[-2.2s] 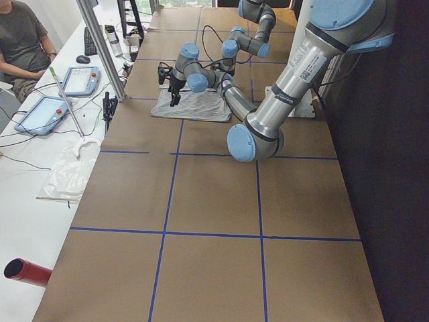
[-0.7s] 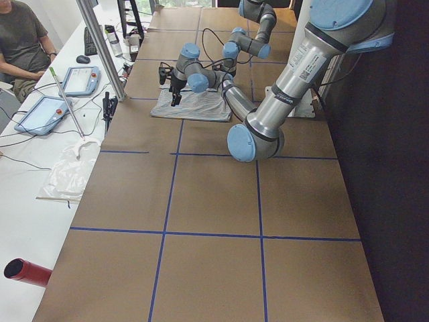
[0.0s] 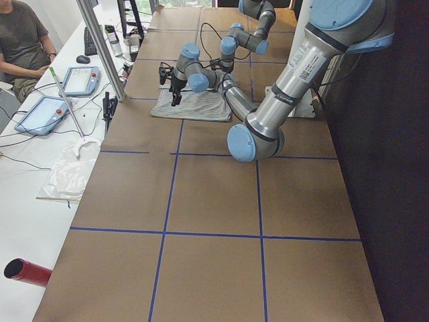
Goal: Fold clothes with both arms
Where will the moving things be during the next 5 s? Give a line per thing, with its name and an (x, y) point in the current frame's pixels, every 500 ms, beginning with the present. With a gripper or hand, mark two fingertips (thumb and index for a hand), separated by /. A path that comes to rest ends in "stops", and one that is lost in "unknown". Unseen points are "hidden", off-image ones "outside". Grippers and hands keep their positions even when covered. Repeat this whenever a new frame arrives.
human hand on the left: (46, 66)/(50, 68) (44, 69)/(48, 71) (43, 71)/(46, 74) (41, 73)/(43, 77) (37, 77)/(40, 81) (34, 81)/(37, 85) (32, 84)/(35, 89) (33, 85)/(36, 88) (39, 78)/(43, 81) stops
human hand on the right: (50, 62)/(52, 65) (53, 59)/(56, 60) (56, 55)/(61, 54) (59, 52)/(65, 49) (56, 54)/(61, 53) (54, 56)/(57, 57) stops
robot's left gripper: (173, 106)/(171, 93) (173, 106)/(171, 93) (173, 106)/(171, 93) (173, 107)/(171, 93) (173, 107)/(171, 93) (173, 106)/(171, 93) (173, 106)/(172, 93) (174, 105)/(173, 92) (176, 106)/(175, 93) (181, 114)/(181, 100) (181, 119)/(182, 106)
robot's right gripper: (229, 86)/(226, 75) (230, 77)/(227, 66) (217, 80)/(215, 70) (204, 89)/(201, 78) (202, 92)/(200, 81) (204, 91)/(202, 81) (203, 87)/(201, 77) (203, 71)/(200, 61) (190, 73)/(188, 62) (183, 83)/(180, 72) (187, 89)/(183, 78)

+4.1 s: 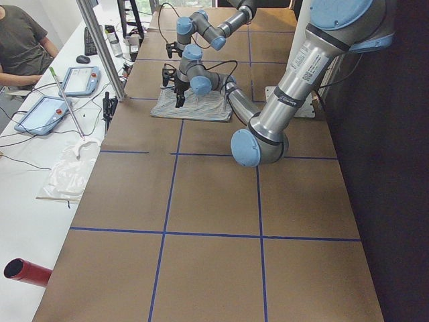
human hand on the left: (41, 76)/(44, 79) (40, 78)/(43, 81) (39, 80)/(42, 84) (38, 82)/(40, 86) stops
human hand on the right: (54, 57)/(57, 60) (54, 57)/(57, 60) (54, 58)/(57, 61) (54, 58)/(57, 61) (54, 58)/(57, 61) (33, 65)/(35, 69) (1, 75)/(3, 80) (3, 78)/(8, 84) (5, 81)/(12, 87) (7, 84)/(14, 89) (7, 85)/(14, 91)
robot's left gripper: (177, 108)/(176, 94) (181, 116)/(181, 102) (181, 119)/(181, 106) (181, 120)/(182, 106) (181, 118)/(182, 105) (190, 113)/(189, 98) (220, 113)/(213, 101) (229, 117)/(220, 107) (227, 121)/(219, 112) (229, 121)/(221, 113) (228, 121)/(223, 116)
robot's right gripper: (187, 75)/(185, 65) (184, 85)/(181, 74) (187, 90)/(184, 79) (185, 87)/(182, 76) (178, 73)/(174, 64) (180, 66)/(177, 58) (194, 60)/(192, 53) (201, 61)/(200, 54) stops

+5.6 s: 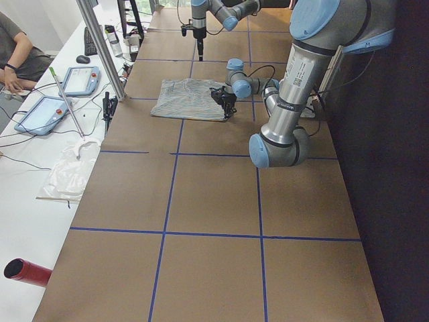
striped shirt: (192, 100) (192, 100) (192, 99) (192, 99) (192, 99) (192, 99) (192, 99) (193, 99) (197, 99) (207, 99) (213, 99)
human hand on the right: (7, 87)/(15, 93) (3, 84)/(9, 90) (2, 80)/(6, 86) (5, 76)/(9, 83) (9, 72)/(13, 79) (11, 69)/(16, 76) outside outside outside outside outside
robot's left gripper: (226, 118)/(226, 118) (227, 115)/(227, 115) (227, 115)/(227, 114) (227, 115)/(227, 114) (227, 115)/(227, 114) (227, 115)/(227, 114) (227, 115)/(227, 114) (227, 115)/(227, 114) (229, 111)/(229, 111) (246, 107)/(245, 106) (249, 104)/(249, 104)
robot's right gripper: (202, 61)/(202, 55) (210, 67)/(213, 61) (219, 84)/(226, 78) (219, 91)/(227, 84) (220, 92)/(227, 85) (220, 92)/(227, 85) (222, 92)/(225, 89) (223, 91)/(223, 91) (224, 90)/(224, 90) (237, 84)/(237, 84) (240, 84)/(240, 84)

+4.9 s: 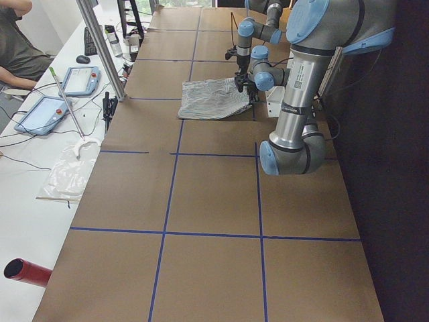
striped shirt: (214, 99) (210, 99) (205, 100) (198, 101) stops
robot's left gripper: (251, 105)/(250, 104) (236, 102)/(236, 102) (226, 103)/(225, 103) (195, 108)/(194, 106) (174, 120)/(169, 109) (177, 114)/(171, 101) (199, 105)/(190, 93) (206, 101)/(196, 91) (203, 99)/(193, 90) (199, 99)/(189, 89) (187, 97)/(178, 86)
robot's right gripper: (242, 84)/(242, 84) (228, 84)/(228, 84) (216, 85)/(216, 85) (190, 87)/(190, 87) (169, 81)/(174, 76) (167, 77)/(172, 70) (166, 66)/(170, 59) (165, 57)/(168, 50) (165, 53)/(168, 46) stops

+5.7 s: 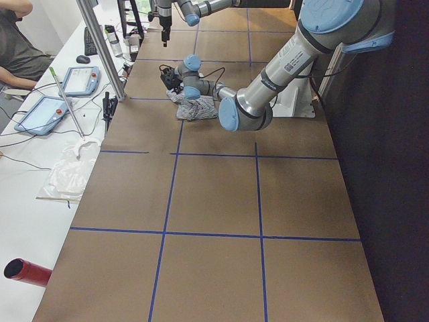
robot's left gripper: (172, 92)/(164, 79) (172, 100)/(166, 87) (176, 110)/(172, 98) (180, 117)/(176, 106) (186, 117)/(183, 108) (188, 119)/(185, 110) (190, 121)/(187, 113) (189, 117)/(189, 117) (185, 117)/(185, 116) (178, 118)/(178, 117) (178, 123)/(175, 114)

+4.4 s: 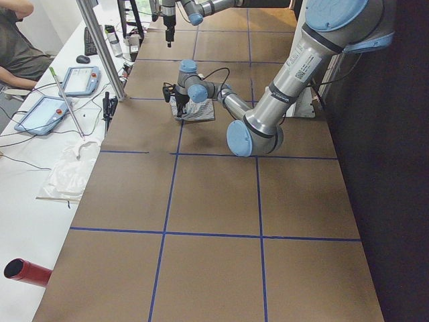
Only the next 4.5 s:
human hand on the right: outside outside outside outside outside outside (10, 25)/(6, 31) (33, 42)/(32, 46) (54, 58)/(57, 61) (54, 58)/(57, 61)
robot's left gripper: (179, 118)/(178, 117) (178, 122)/(176, 115) (170, 123)/(167, 111) (162, 132)/(163, 118) (153, 170)/(162, 153) (159, 201)/(173, 183) (170, 228)/(182, 208) (177, 236)/(187, 214) (184, 240)/(192, 217) (186, 242)/(194, 219)
robot's right gripper: (171, 49)/(174, 43) (172, 49)/(174, 43) (171, 45)/(174, 40) (175, 27)/(177, 22) (190, 12)/(189, 8) (205, 0)/outside (215, 2)/outside (215, 4)/outside stops

